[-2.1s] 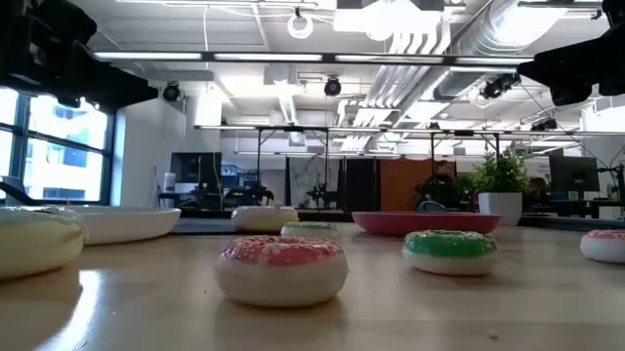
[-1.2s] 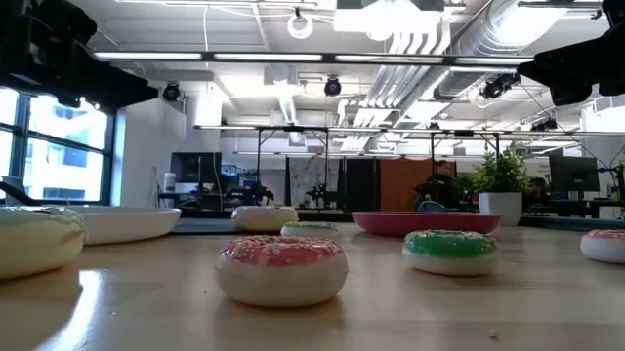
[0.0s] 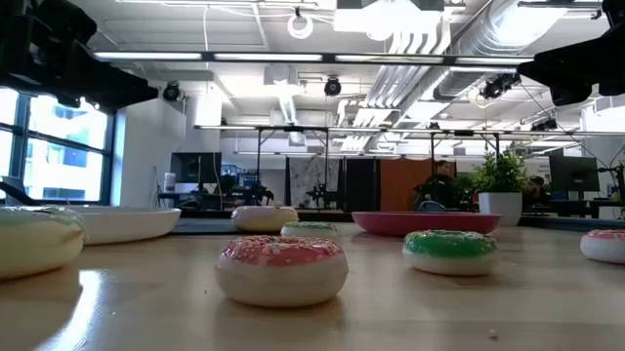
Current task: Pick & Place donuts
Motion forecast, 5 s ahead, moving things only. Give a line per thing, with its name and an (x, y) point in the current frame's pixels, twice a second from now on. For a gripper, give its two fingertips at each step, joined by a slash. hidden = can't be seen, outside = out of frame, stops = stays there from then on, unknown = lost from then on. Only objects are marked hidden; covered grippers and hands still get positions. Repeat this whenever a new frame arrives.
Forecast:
robot's left gripper: (156, 97)/(146, 91) (156, 97)/(146, 91) (156, 97)/(146, 91) (156, 97)/(146, 91) (160, 37)/(152, 22) (172, 41)/(171, 28) (227, 103)/(231, 94) (274, 200)/(280, 195) (274, 202)/(282, 201) (269, 197)/(276, 198) (264, 215)/(271, 217)
robot's right gripper: (535, 61)/(522, 68) (535, 61)/(522, 68) (535, 61)/(522, 68) (535, 61)/(522, 68) (535, 61)/(522, 68) (535, 61)/(522, 68) (542, 53)/(526, 65) (545, 51)/(528, 64) (540, 55)/(525, 67) stops

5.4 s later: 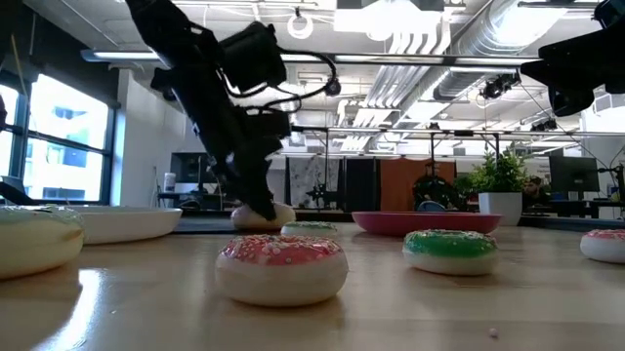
large lilac-iced donut: (264, 216) (170, 171) (122, 183) (111, 213) (111, 213) (111, 213) (111, 213) (105, 208) (81, 188) (93, 195) (124, 214)
large mint-iced donut: (12, 243) (12, 243) (12, 243) (12, 243) (12, 243) (19, 238) (41, 201) (54, 155) (12, 202) (19, 203) (34, 214)
robot's left gripper: (267, 213)/(268, 213) (181, 125)/(181, 125) (115, 188)/(115, 189) (138, 171)/(135, 168) (145, 167)/(106, 147) (74, 233)/(6, 230) (118, 170)/(114, 169) (70, 155)/(70, 155) (11, 204)/(10, 203) (27, 184)/(16, 180) (83, 144)/(75, 139)

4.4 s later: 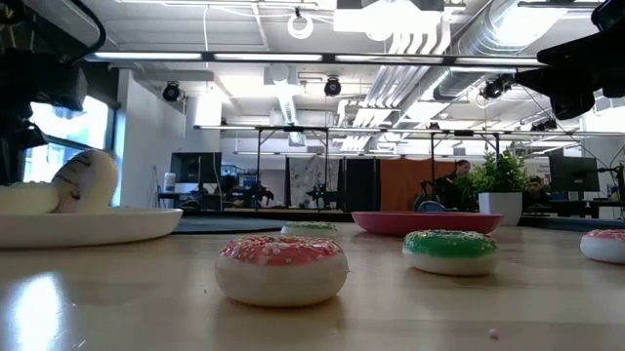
large lilac-iced donut: (83, 188) (124, 214) (124, 214) (124, 214) (124, 214) (124, 214) (124, 214) (124, 214) (124, 214) (125, 214) hidden
large mint-iced donut: (14, 199) (34, 214) (34, 214) (34, 214) (34, 214) (34, 214) (34, 214) (34, 214) (35, 214) (38, 214) (44, 214)
large cream-iced donut: hidden hidden hidden hidden hidden hidden (496, 74) (245, 97) (136, 174) (114, 200) (121, 200)
white plate: (61, 227) (64, 227) (64, 227) (64, 227) (64, 227) (64, 227) (64, 227) (64, 227) (65, 227) (68, 226) (74, 226)
robot's left gripper: (13, 197)/(5, 195) (58, 157)/(47, 151) (137, 98)/(136, 93) (149, 87)/(150, 82) (148, 88)/(149, 83) (147, 89)/(147, 83) (153, 83)/(153, 79) (158, 76)/(160, 72) (157, 77)/(159, 73) stops
robot's right gripper: (538, 61)/(518, 78) (539, 60)/(518, 76) (579, 17)/(539, 43) outside outside outside (416, 74)/(415, 74) (222, 97)/(222, 97) (119, 182)/(120, 182) (131, 200)/(136, 189) (153, 171)/(160, 151)

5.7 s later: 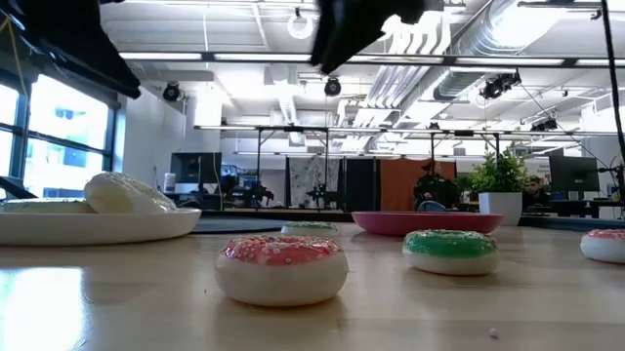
small dark green sprinkled donut: (310, 232) (310, 232) (310, 232) (319, 225) (360, 191) (395, 184) (408, 211) (408, 216) stops
robot's left gripper: (140, 93)/(139, 85) (136, 96)/(132, 88) (137, 95)/(134, 87) (138, 94)/(135, 86) (139, 94)/(135, 86) (141, 92)/(139, 84) (142, 91)/(140, 83) (142, 91)/(140, 83) (61, 76)/(22, 39) outside outside
robot's right gripper: (330, 71)/(318, 63) (367, 161)/(350, 157) (311, 197)/(303, 200) (313, 232)/(306, 229) (347, 208)/(346, 208) (403, 193)/(403, 193) (412, 214)/(412, 213) (405, 206)/(404, 201) (363, 145)/(356, 147) stops

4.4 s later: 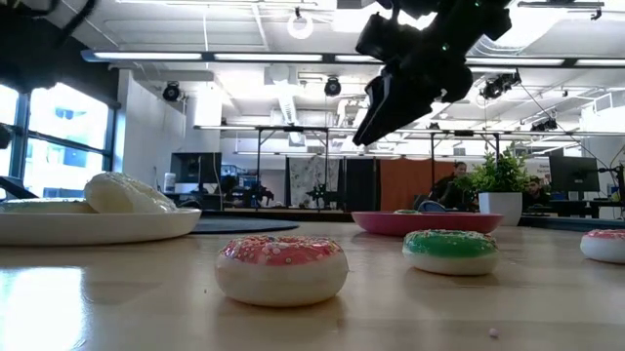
small iced donut: hidden hidden (31, 137) (202, 134) (348, 160) (384, 210) hidden hidden hidden hidden hidden
small pink sprinkled donut: (615, 247) (615, 247) (615, 247) (615, 247) (615, 247) (615, 247) (615, 247) (615, 247) (576, 199) (523, 177) (448, 193)
robot's left gripper: outside outside outside (265, 118)/(265, 118) (350, 164)/(350, 164) (370, 208)/(373, 207) (375, 176)/(382, 175) (335, 75)/(338, 71) (314, 41)/(315, 37) outside (220, 54)/(220, 54)
robot's right gripper: (364, 143)/(357, 143) (362, 144)/(357, 143) (361, 141)/(354, 139) (448, 142)/(435, 141) (515, 180)/(502, 176) (504, 165)/(495, 165) (509, 151)/(494, 158) (605, 177)/(562, 189) outside/(603, 247) (459, 163)/(459, 163) (450, 196)/(451, 196)

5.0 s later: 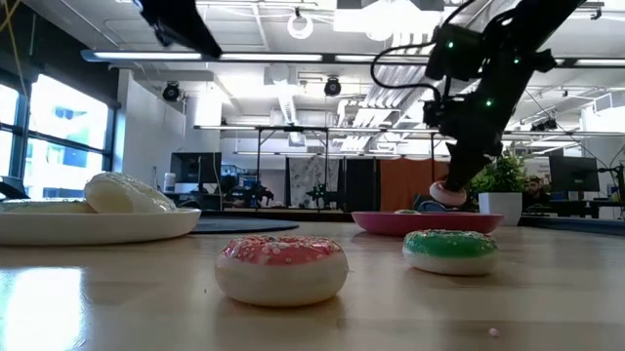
small dark green sprinkled donut: (408, 216) (410, 216) (411, 216) (411, 216) (411, 216) (411, 216) (411, 216) (411, 216) (411, 216) (411, 216) (424, 217)
small green sprinkled donut: (450, 253) (450, 253) (450, 253) (450, 253) (450, 253) (451, 251) (453, 249) (456, 240) (460, 228) (465, 215) (464, 217)
robot's left gripper: (220, 54)/(220, 54) (235, 108)/(235, 108) (234, 117)/(234, 117) (235, 116)/(235, 116) (236, 115)/(236, 115) (236, 115)/(236, 115) (236, 115)/(236, 115) (236, 115)/(236, 115) (247, 104)/(247, 104) stops
robot's right gripper: (450, 196)/(451, 196) (451, 221)/(452, 219) (430, 170)/(427, 173) (442, 119)/(409, 143) (461, 231)/(428, 243) (461, 229)/(441, 240) (457, 233)/(445, 240) (432, 171)/(432, 172) (459, 189)/(459, 189) (467, 213)/(467, 213) (473, 213)/(470, 214)

